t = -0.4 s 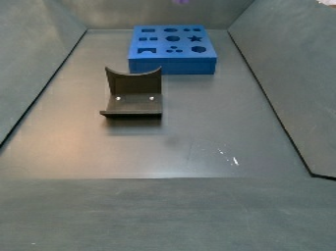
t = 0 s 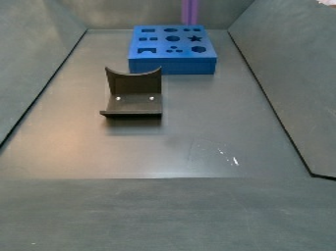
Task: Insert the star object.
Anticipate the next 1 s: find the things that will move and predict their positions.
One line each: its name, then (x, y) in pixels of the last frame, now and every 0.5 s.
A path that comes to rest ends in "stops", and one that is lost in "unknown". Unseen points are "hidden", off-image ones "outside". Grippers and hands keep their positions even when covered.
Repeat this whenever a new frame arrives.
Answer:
purple star peg: (190, 9) (195, 17) (201, 19)

